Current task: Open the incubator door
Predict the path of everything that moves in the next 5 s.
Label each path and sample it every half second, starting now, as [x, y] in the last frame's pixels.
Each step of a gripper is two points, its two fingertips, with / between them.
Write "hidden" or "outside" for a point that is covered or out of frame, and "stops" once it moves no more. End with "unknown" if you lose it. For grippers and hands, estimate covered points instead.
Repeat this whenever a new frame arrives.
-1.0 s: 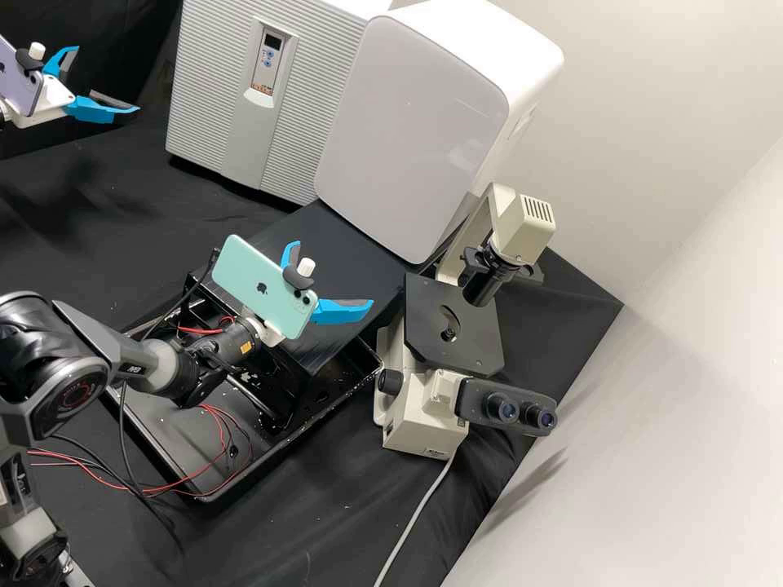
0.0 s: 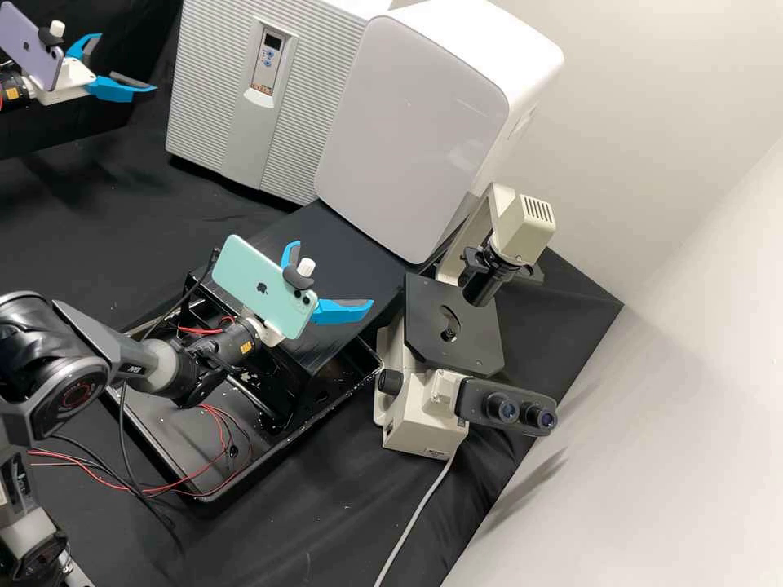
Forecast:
left gripper: [103, 34]/[155, 88] [160, 38]/[193, 94] [180, 34]/[208, 89] [184, 36]/[215, 93] [188, 35]/[220, 93] [185, 43]/[216, 101] [184, 43]/[215, 100] [183, 38]/[214, 95] stops

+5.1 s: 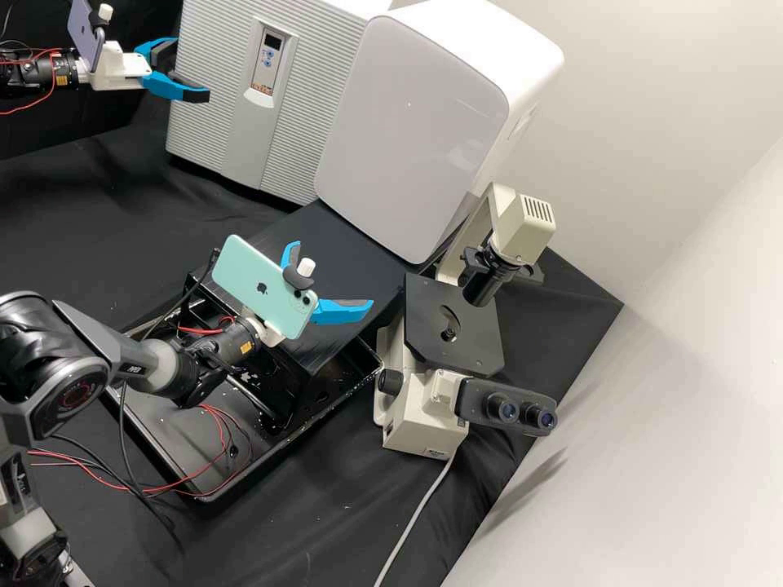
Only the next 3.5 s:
ribbed white incubator door: [261, 93] [261, 93] [261, 93] [261, 93] [258, 97] [264, 106] [276, 117] [288, 128]
left gripper: [182, 40]/[209, 95] [185, 45]/[209, 92] [187, 48]/[207, 79] [188, 50]/[201, 71] [180, 56]/[190, 72] [166, 57]/[175, 73] [151, 53]/[159, 71] [137, 49]/[143, 68]

